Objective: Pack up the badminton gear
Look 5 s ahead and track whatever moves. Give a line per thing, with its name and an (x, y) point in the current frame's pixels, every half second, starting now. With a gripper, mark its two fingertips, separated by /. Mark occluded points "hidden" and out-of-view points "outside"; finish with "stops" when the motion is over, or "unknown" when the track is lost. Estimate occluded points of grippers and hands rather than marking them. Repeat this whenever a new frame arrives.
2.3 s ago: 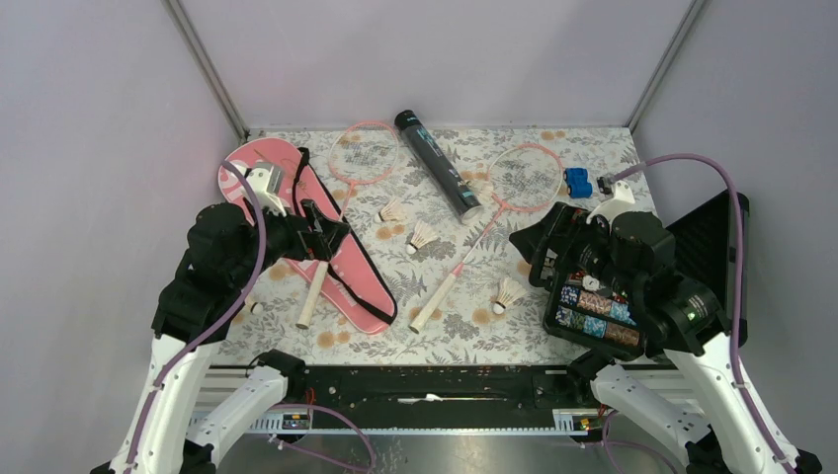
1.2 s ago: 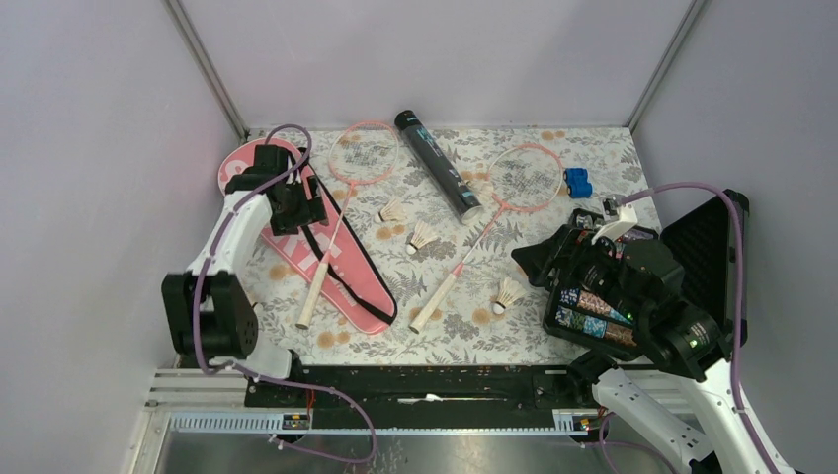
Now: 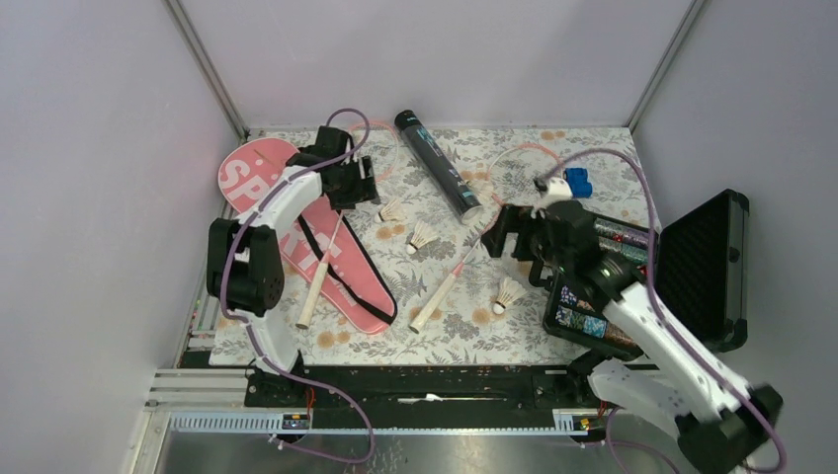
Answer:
black shuttlecock tube: (439, 165) (439, 165) (439, 165) (439, 165) (438, 166) (446, 165) (460, 177) (443, 182) (410, 187) (395, 199) (388, 207)
translucent white tube lid: (471, 215) (471, 215) (471, 215) (472, 215) (473, 214) (481, 211) (495, 229) (484, 263) (462, 284) (448, 300) (431, 312)
robot's left gripper: (353, 206)/(377, 200) (327, 233)/(363, 228) (320, 255)/(356, 254) (319, 255)/(355, 254) (319, 255)/(355, 254) (311, 247)/(348, 241) (326, 229)/(357, 215) (362, 206)/(379, 189) (389, 186)/(400, 177) (391, 185)/(398, 180) (387, 193)/(398, 191)
robot's right gripper: (483, 237)/(517, 236) (444, 191)/(477, 182) (437, 188)/(465, 176) (444, 190)/(468, 175) (449, 195)/(468, 180) (444, 187)/(464, 174) (462, 204)/(488, 198) (449, 220)/(469, 219) (423, 228)/(437, 226) (410, 247)/(422, 244) (404, 259)/(421, 254)

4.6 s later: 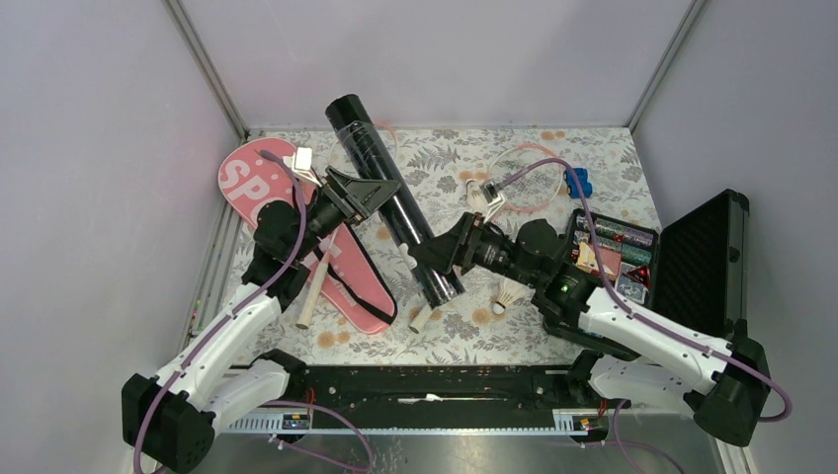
black shuttlecock tube: (394, 200) (388, 208) (372, 241) (369, 268) (369, 272) (369, 276) (373, 271) (364, 277) (336, 241) (323, 228) (323, 229)
translucent white tube lid: (446, 301) (430, 313) (401, 218) (404, 208) (412, 226) (419, 229) (437, 227) (447, 196) (455, 193) (456, 212) (453, 233)
robot's left gripper: (391, 186)/(398, 180) (386, 195)/(398, 194) (358, 232)/(381, 248) (364, 254)/(380, 284) (365, 262)/(379, 293) (365, 264)/(379, 296) (368, 258)/(382, 289) (359, 263)/(375, 290) (328, 235)/(353, 257) (303, 224)/(334, 240) (307, 226)/(337, 242)
robot's right gripper: (409, 248)/(421, 245) (406, 261)/(423, 256) (440, 249)/(464, 237) (444, 225)/(459, 220) (420, 229)/(434, 227) (428, 225)/(428, 225) (447, 221)/(447, 221) (461, 192)/(461, 192) (471, 181)/(471, 181) (472, 217)/(472, 217) (466, 229)/(468, 229)

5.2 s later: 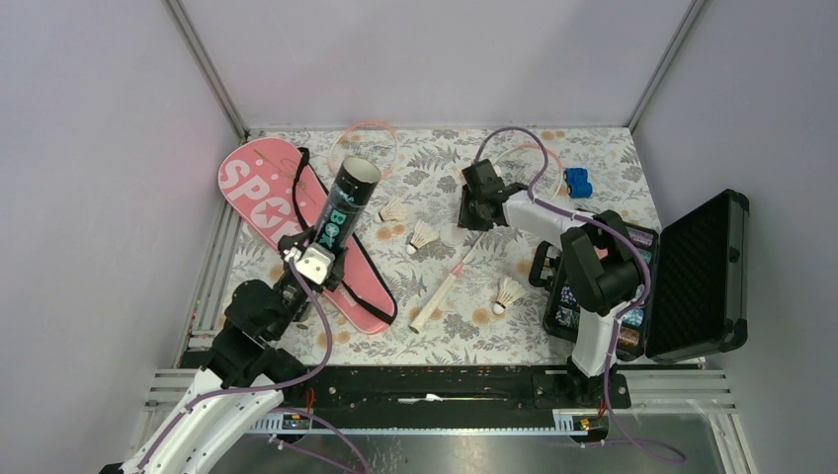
black shuttlecock tube: (331, 233) (353, 248) (362, 257) (367, 258) (370, 259) stops
white feather shuttlecock: (422, 237) (422, 237) (422, 238) (429, 229) (458, 189) (462, 194) (449, 213) hidden hidden (435, 220) (432, 218)
robot's left gripper: (317, 228)/(346, 246) (344, 238)/(367, 263) (355, 244)/(375, 271) (358, 246)/(377, 273) (363, 245)/(380, 272) (368, 242)/(384, 270) (373, 246)/(387, 275) (376, 248)/(389, 278) (377, 248)/(390, 278) (374, 249)/(388, 278) (368, 245)/(384, 273)
robot's right gripper: (461, 225)/(469, 227) (421, 211)/(435, 211) (418, 227)/(427, 227) (431, 217)/(431, 217) (473, 176)/(473, 176) (477, 187)/(477, 187) (462, 207)/(462, 207) (441, 221)/(441, 221) (434, 223)/(435, 223) (438, 217)/(446, 215) (474, 218)/(493, 221)

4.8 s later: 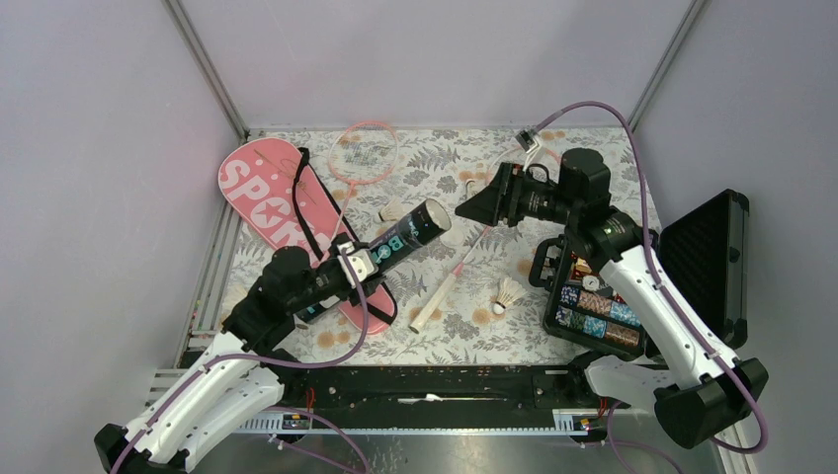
white feather shuttlecock: (507, 295) (507, 295) (507, 295) (507, 295) (502, 264) (496, 226) (484, 190) (464, 192) (450, 205) (448, 213) (439, 216)
robot's right gripper: (456, 209)/(468, 207) (494, 248)/(517, 251) (499, 272)/(522, 275) (503, 277)/(506, 277) (502, 261)/(502, 261) (503, 205)/(503, 205) (507, 174)/(507, 174) (478, 184)/(478, 184) (466, 193)/(466, 193) (465, 202)/(465, 202) (438, 215)/(438, 215)

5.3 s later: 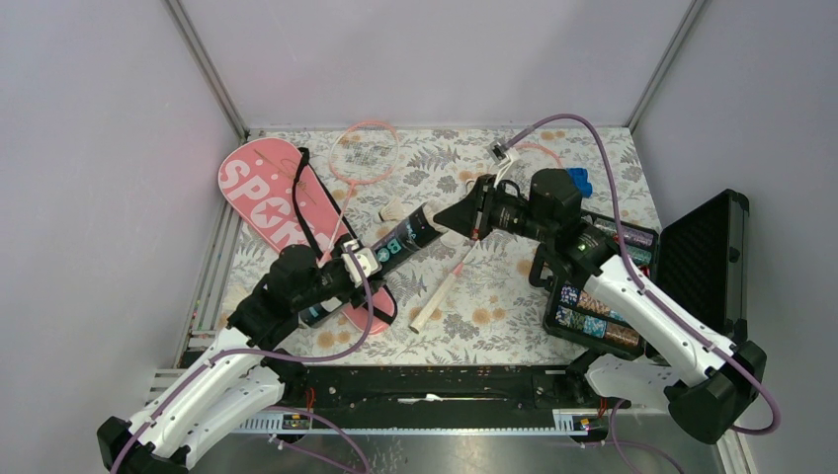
white feather shuttlecock: (478, 194) hidden hidden (478, 194) (478, 194) (478, 194) (478, 193) (485, 180) (489, 179) (483, 204) (467, 221)
robot's right gripper: (434, 217)/(434, 217) (424, 225)/(424, 225) (428, 222)/(433, 220) (452, 198)/(470, 194) (479, 189)/(497, 199) (479, 179)/(492, 194) (472, 183)/(477, 191) (483, 179)/(483, 179) (494, 183)/(494, 183) (490, 213)/(490, 213) (478, 227)/(478, 227)

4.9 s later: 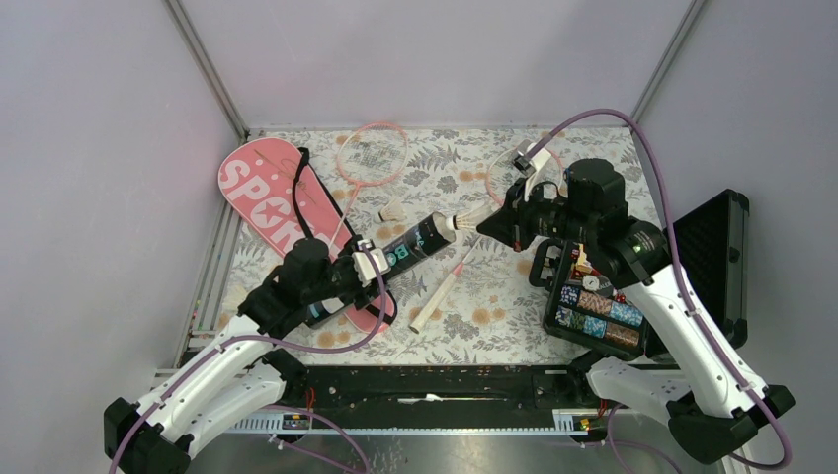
black shuttlecock tube: (380, 270) (381, 269) (382, 269) (381, 271) (379, 272) (375, 269) (365, 263) (365, 264) (365, 264) (358, 258) (340, 247)
white feather shuttlecock: (469, 220) (459, 227) (450, 232) (443, 235) (440, 237) (435, 232) (422, 217) (423, 219) (420, 218) (408, 206) (381, 190)
robot's left gripper: (377, 257)/(389, 284) (381, 259)/(391, 288) (385, 258)/(394, 287) (383, 261)/(392, 291) (381, 261)/(391, 291) (375, 257)/(387, 287) (359, 250)/(376, 277) (361, 252)/(377, 279) (362, 252)/(378, 280) (350, 246)/(369, 271) (328, 237)/(353, 259)
robot's right gripper: (478, 226)/(478, 226) (472, 230)/(472, 230) (452, 241)/(452, 241) (439, 247)/(439, 247) (435, 248)/(435, 248) (436, 240)/(443, 229) (434, 206)/(450, 195) (429, 208)/(445, 200) (417, 216)/(432, 209) (431, 185)/(448, 184) (419, 185)/(431, 187)

